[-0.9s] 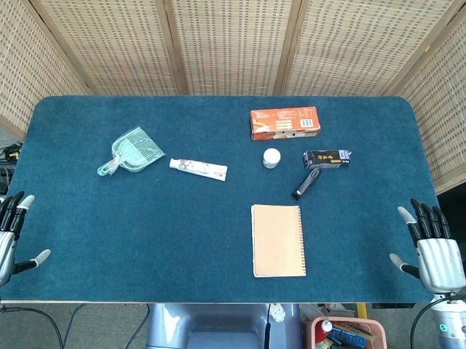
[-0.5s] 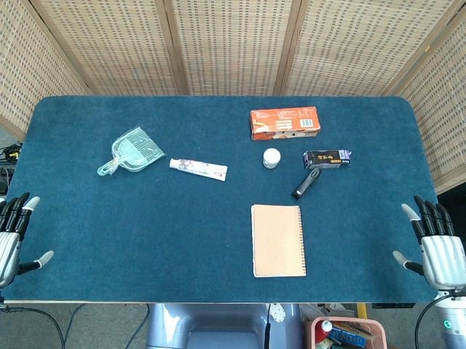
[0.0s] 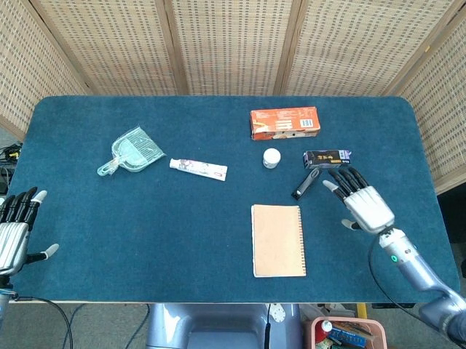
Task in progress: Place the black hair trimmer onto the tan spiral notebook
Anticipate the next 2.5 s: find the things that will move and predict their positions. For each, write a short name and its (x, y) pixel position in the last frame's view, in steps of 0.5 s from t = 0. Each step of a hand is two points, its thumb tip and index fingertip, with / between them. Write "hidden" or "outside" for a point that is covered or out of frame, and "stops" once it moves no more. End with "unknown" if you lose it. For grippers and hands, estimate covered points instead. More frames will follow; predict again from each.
black hair trimmer: (307, 183) (307, 183) (305, 185) (295, 192) (287, 221) (282, 233)
left robot hand: (58, 246)/(45, 191) (52, 238)/(38, 185) (50, 236)/(34, 183) (51, 236)/(36, 184) (53, 238)/(39, 185) (54, 240)/(40, 187)
right robot hand: (343, 221)/(324, 182) (294, 195)/(287, 177) (286, 193)/(278, 189) (281, 197)/(272, 196) (278, 224)/(269, 227) (274, 239)/(262, 238)

